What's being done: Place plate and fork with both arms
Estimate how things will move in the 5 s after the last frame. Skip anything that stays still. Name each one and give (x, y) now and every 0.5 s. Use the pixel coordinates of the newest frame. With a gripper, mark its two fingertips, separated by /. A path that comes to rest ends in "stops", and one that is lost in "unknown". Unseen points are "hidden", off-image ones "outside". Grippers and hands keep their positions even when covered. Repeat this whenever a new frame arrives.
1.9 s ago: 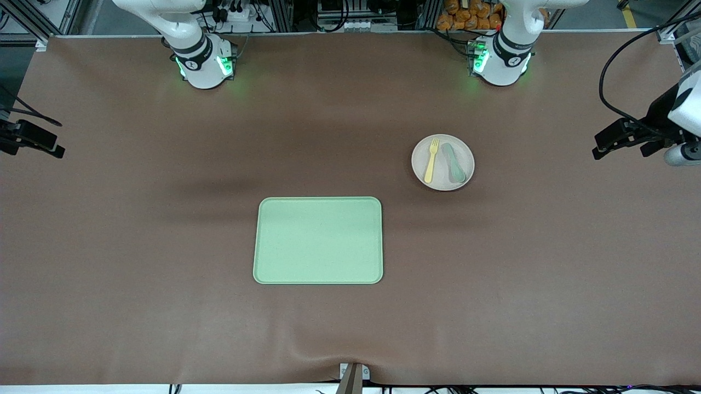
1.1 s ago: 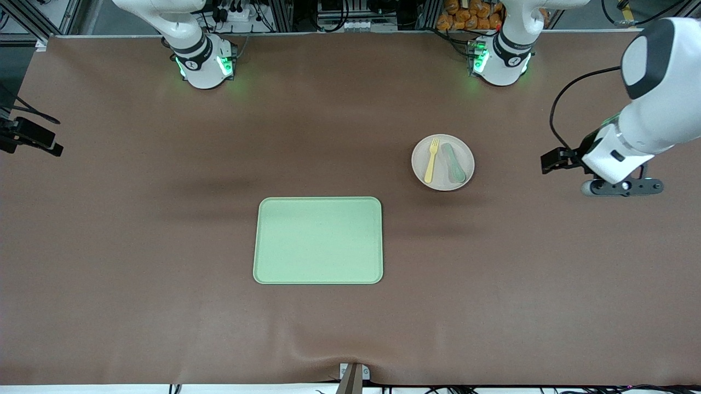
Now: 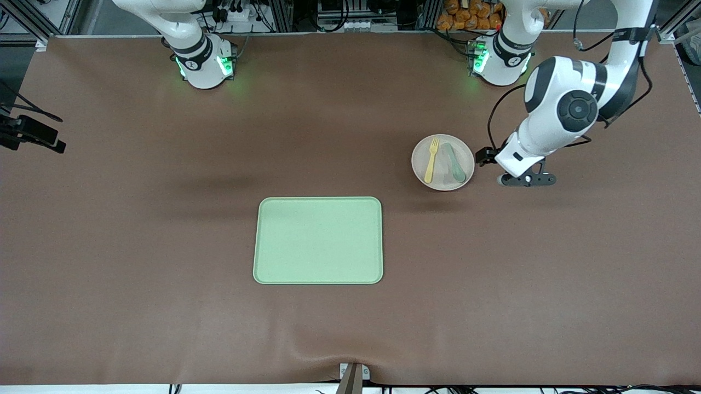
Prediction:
round beige plate: (442, 162) (442, 162) (442, 162) (442, 162) (442, 162) (442, 162) (444, 163) (446, 164) (445, 169) (443, 175) (435, 178)
yellow fork: (430, 161) (430, 161) (430, 161) (430, 161) (430, 161) (430, 161) (433, 161) (436, 162) (435, 166) (434, 174) (426, 176)
grey-green spoon: (453, 162) (453, 162) (453, 162) (453, 162) (453, 162) (453, 162) (455, 163) (458, 164) (458, 168) (456, 174) (449, 177)
robot's left gripper: (482, 164)/(514, 163) (477, 160)/(507, 159) (464, 162)/(489, 161) (459, 163)/(479, 161) (462, 161)/(478, 160) (466, 160)/(474, 160) (473, 162)/(477, 162) (474, 163)/(476, 163) (474, 166)/(475, 166) (474, 170)/(475, 170) (467, 173)/(468, 173)
robot's right gripper: (20, 146)/(63, 149) (26, 148)/(69, 150) (28, 143)/(70, 145) (31, 144)/(73, 147) (48, 152)/(88, 154) (56, 156)/(96, 157) (59, 157)/(99, 157) (58, 157)/(99, 157) (63, 163)/(102, 164) (70, 166)/(109, 167) (76, 167)/(114, 166)

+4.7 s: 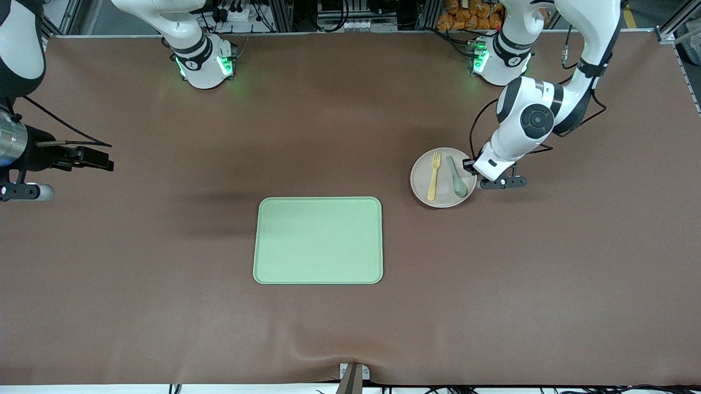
round beige plate: (442, 177) (431, 180) (402, 199) (373, 218) (343, 229) (332, 243) (324, 241) stops
yellow fork: (434, 176) (421, 178) (392, 197) (363, 216) (333, 227) (323, 242) (314, 240) stops
grey-green spoon: (456, 176) (445, 179) (416, 197) (387, 216) (356, 226) (346, 240) (337, 239) stops
robot's left gripper: (474, 172)/(475, 172) (465, 174)/(466, 174) (446, 191)/(447, 191) (408, 212)/(409, 212) (373, 221)/(374, 221) (364, 238)/(365, 238) (352, 232)/(353, 232) (349, 241)/(361, 238) (364, 255)/(394, 249) (408, 258)/(443, 257) (464, 252)/(500, 255)
robot's right gripper: (73, 167)/(111, 167) (76, 167)/(114, 166) (77, 167)/(115, 166) (78, 166)/(116, 166) (82, 167)/(120, 165) (89, 172)/(127, 170) (128, 192)/(163, 187) (180, 220)/(214, 212) (232, 238)/(264, 228) (260, 239)/(291, 227) (273, 239)/(304, 231)

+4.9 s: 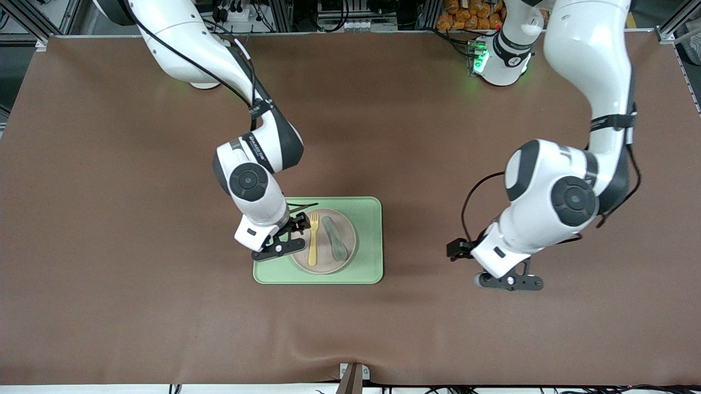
yellow fork: (313, 240) (313, 240) (313, 240) (313, 240) (313, 240) (313, 240) (313, 240) (311, 241) (314, 243) (306, 252) (290, 258)
robot's left gripper: (451, 259)/(487, 261) (497, 233)/(536, 237) (514, 177)/(557, 182) (533, 122)/(580, 122) (546, 150)/(590, 150) (551, 155)/(594, 154) (583, 158)/(628, 155) (590, 159)/(635, 155) (589, 159)/(634, 156) (588, 159)/(633, 155) (586, 155)/(631, 152)
robot's right gripper: (268, 240)/(299, 232) (281, 239)/(311, 233) (287, 240)/(308, 236) (292, 241)/(314, 238) (296, 239)/(318, 237) (298, 238)/(320, 236) (298, 237)/(320, 235) (303, 237)/(317, 236) (308, 237)/(313, 237) (307, 246)/(311, 246) (275, 255)/(280, 256)

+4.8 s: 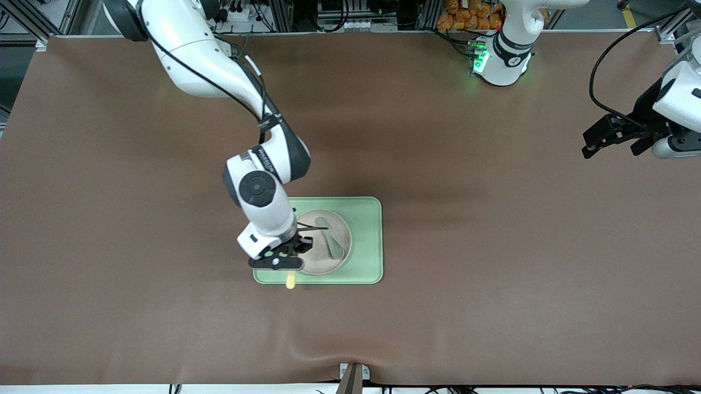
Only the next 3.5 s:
yellow fork: (291, 260) (287, 253) (282, 246) (278, 241) stops
robot's right gripper: (291, 254)/(295, 254) (270, 246)/(274, 247) (274, 235)/(278, 235) (270, 234)/(284, 234) (241, 245)/(271, 242) (182, 239)/(217, 238) (100, 194)/(139, 194) (68, 141)/(112, 139)

